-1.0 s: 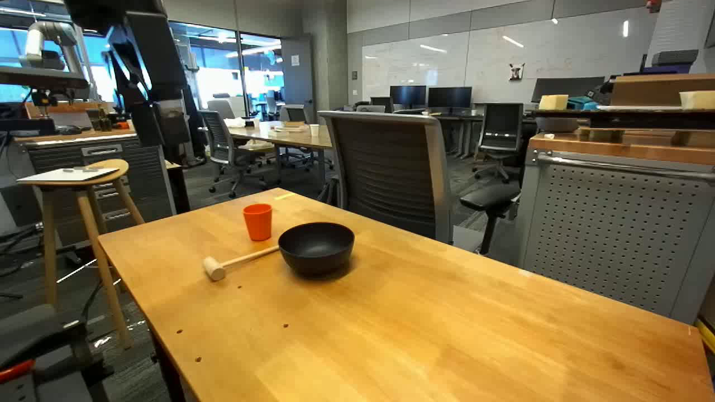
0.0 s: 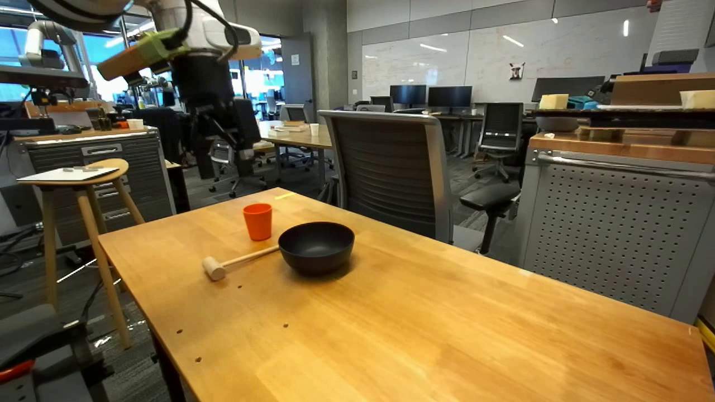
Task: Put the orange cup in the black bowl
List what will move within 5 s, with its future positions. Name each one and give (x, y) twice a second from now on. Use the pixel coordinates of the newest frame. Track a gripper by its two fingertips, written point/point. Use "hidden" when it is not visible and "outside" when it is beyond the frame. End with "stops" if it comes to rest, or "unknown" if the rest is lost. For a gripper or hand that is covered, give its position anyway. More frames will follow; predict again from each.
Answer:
orange cup: (258, 222) (258, 222) (258, 222) (258, 222) (258, 222) (259, 222) (267, 219) (299, 207) (321, 205) (307, 229) (304, 242)
gripper: (246, 176)/(210, 179) (278, 189)/(242, 193) (293, 197)/(260, 202) (303, 201)/(271, 205) (298, 212)/(265, 211) (286, 222)/(267, 220) (280, 219)/(277, 219) (314, 206)/(312, 205) (340, 198)/(338, 198) (320, 233)/(318, 232) (314, 245)/(309, 243)

